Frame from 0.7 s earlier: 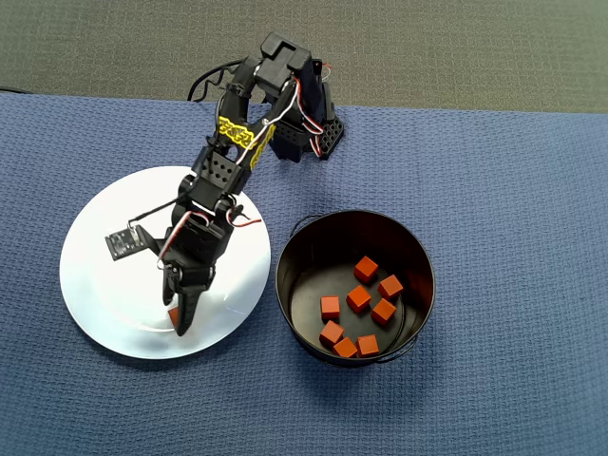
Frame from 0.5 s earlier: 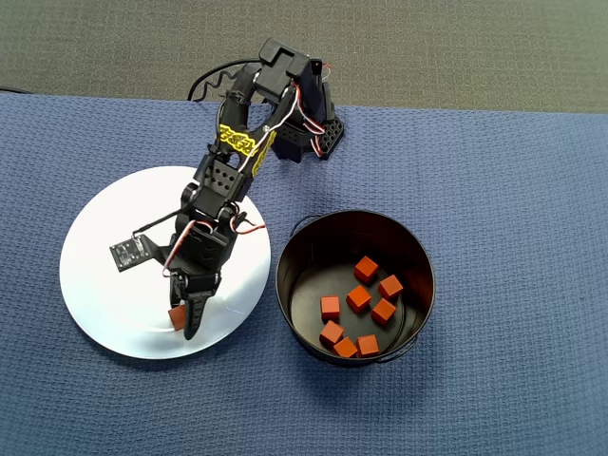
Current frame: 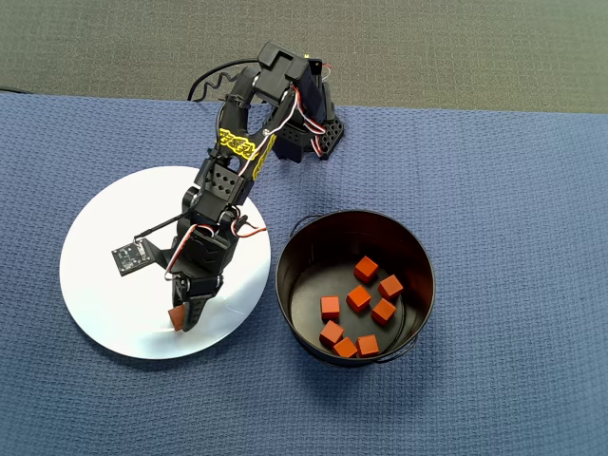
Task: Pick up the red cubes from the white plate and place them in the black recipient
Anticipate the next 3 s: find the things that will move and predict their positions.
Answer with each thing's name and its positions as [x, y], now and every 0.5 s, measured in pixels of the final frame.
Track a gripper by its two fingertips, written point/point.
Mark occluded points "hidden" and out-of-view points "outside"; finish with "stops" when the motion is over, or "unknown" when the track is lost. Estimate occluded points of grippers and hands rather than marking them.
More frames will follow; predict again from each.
red cube: [179, 316] [200, 278] [246, 265] [367, 334] [389, 319] stops
red cube: [330, 307] [330, 307] [331, 303] [338, 290] stops
gripper: [180, 316]/[183, 323] [168, 298]/[169, 300] [247, 252]/[247, 254] [267, 256]/[276, 274] [213, 234]/[212, 241] [284, 233]/[284, 238] [289, 225]/[289, 230]

